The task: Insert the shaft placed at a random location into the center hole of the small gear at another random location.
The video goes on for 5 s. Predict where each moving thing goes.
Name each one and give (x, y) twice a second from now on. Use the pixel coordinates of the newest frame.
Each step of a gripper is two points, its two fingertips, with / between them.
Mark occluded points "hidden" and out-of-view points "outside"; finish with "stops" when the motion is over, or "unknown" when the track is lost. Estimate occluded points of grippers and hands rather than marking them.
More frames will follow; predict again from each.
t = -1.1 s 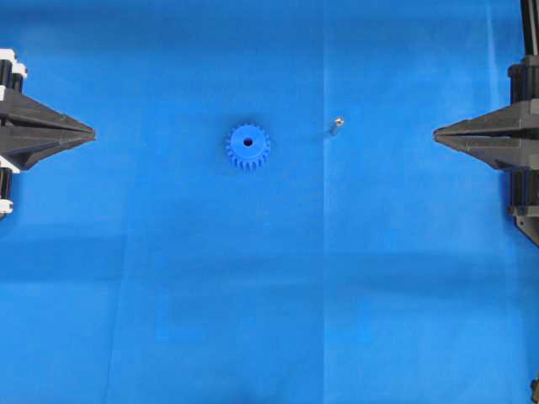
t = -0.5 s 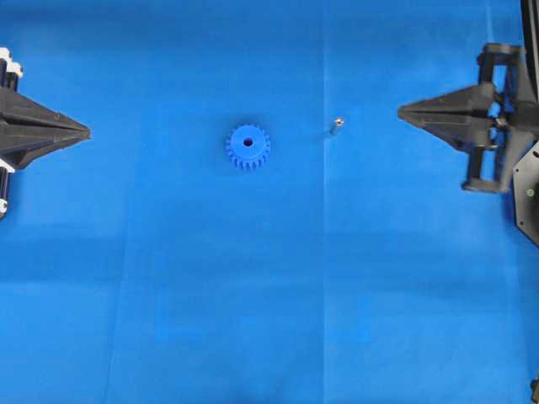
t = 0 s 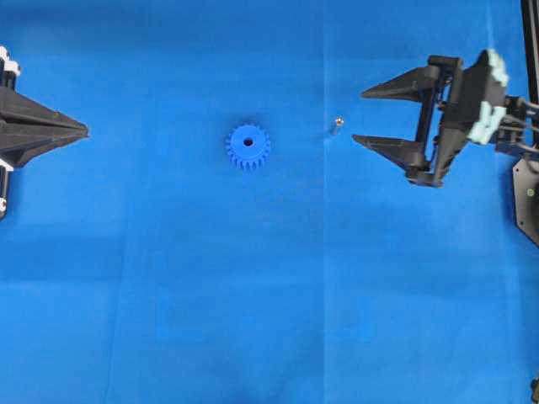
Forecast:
small metal shaft: (337, 126) (337, 126) (337, 126) (336, 124) (335, 117) (327, 115) (291, 121) (247, 129) (244, 133) (244, 135) (243, 130)
robot's left gripper: (75, 123)/(74, 129) (80, 128)/(79, 133) (82, 127)/(81, 133) (84, 124)/(84, 129) stops
robot's right gripper: (355, 133)/(366, 92) (332, 128)/(348, 94) (329, 130)/(345, 99) (335, 123)/(337, 119) (332, 114)/(334, 109) (331, 109)/(333, 104) (283, 116)/(285, 111) (237, 125)/(239, 120) (238, 130)/(239, 125) (237, 132)/(239, 127) (236, 125)/(238, 120)

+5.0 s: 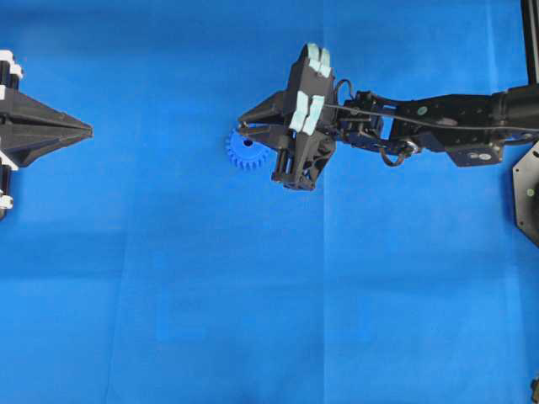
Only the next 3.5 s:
small metal shaft: (243, 130) (244, 131) (247, 137) (246, 139) stops
robot's right gripper: (236, 125)/(238, 120) (237, 127)/(239, 122) (239, 133)/(241, 129) (240, 139)/(241, 134) (239, 142)/(241, 137) (234, 157)/(248, 121) (229, 143)/(244, 103) (234, 138)/(248, 95)

